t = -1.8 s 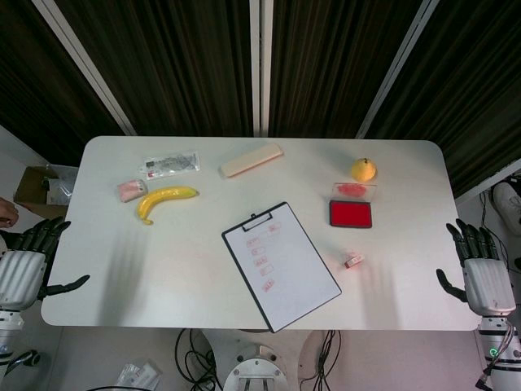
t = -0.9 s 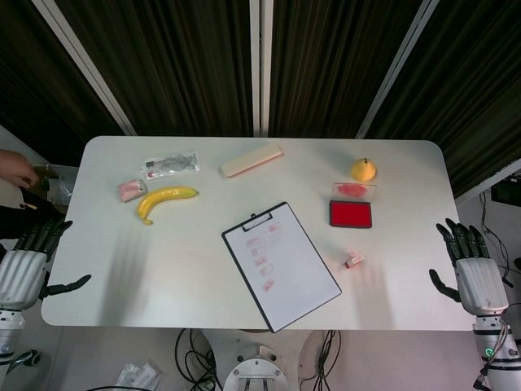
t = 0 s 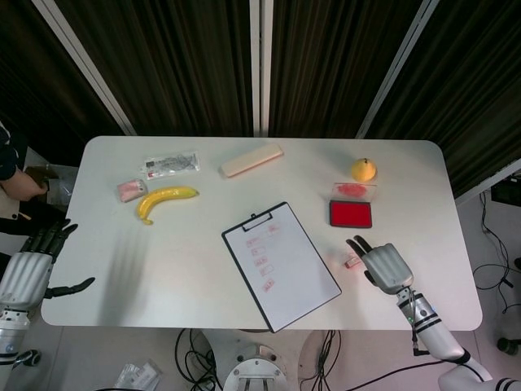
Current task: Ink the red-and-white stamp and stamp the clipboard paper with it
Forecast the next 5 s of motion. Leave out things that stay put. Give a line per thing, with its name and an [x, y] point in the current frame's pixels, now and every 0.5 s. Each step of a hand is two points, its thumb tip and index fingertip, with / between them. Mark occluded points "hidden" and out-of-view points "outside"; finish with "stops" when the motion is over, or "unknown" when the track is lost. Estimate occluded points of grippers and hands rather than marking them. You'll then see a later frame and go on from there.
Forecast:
red-and-white stamp: [353, 261] [353, 261] [353, 261] [353, 261] [353, 261] [364, 231] [365, 215] [361, 212] [359, 212] [347, 211] [306, 253]
right robot hand: [366, 272]/[347, 240] [360, 270]/[347, 246] [357, 267]/[348, 251] [355, 266]/[348, 253] [355, 265]/[349, 253] [364, 234]/[361, 223] [365, 219]/[363, 207] [361, 216]/[358, 204] [359, 216]/[355, 204] [347, 215]/[344, 202] [308, 257]/[296, 244]
human hand on the left: [37, 194]/[46, 189] outside outside [38, 195]/[44, 189] [20, 202]/[25, 195] outside [23, 196]/[35, 183] [28, 181]/[39, 174] [28, 170]/[39, 167] [30, 175]/[40, 172] [22, 208]/[30, 204]

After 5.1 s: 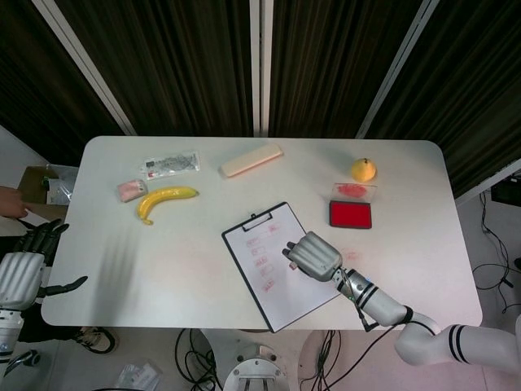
red-and-white stamp: [296, 263] [283, 284] [274, 297] [274, 299] [277, 294] [291, 269] [331, 255] [345, 256] [349, 258] stops
right robot hand: [299, 267]/[285, 254] [284, 287]/[270, 278] [275, 300]/[260, 293] [275, 302]/[260, 296] [278, 297]/[263, 290] [293, 274]/[281, 261] [333, 260]/[324, 248] [346, 260]/[339, 248] [350, 261]/[342, 249] [352, 261]/[344, 248] [357, 261]/[343, 242]
human hand on the left: [20, 216]/[28, 212] [14, 207]/[22, 204] [13, 202]/[21, 200] [14, 206]/[22, 202] [13, 211]/[21, 206] [18, 208]/[27, 205] stops

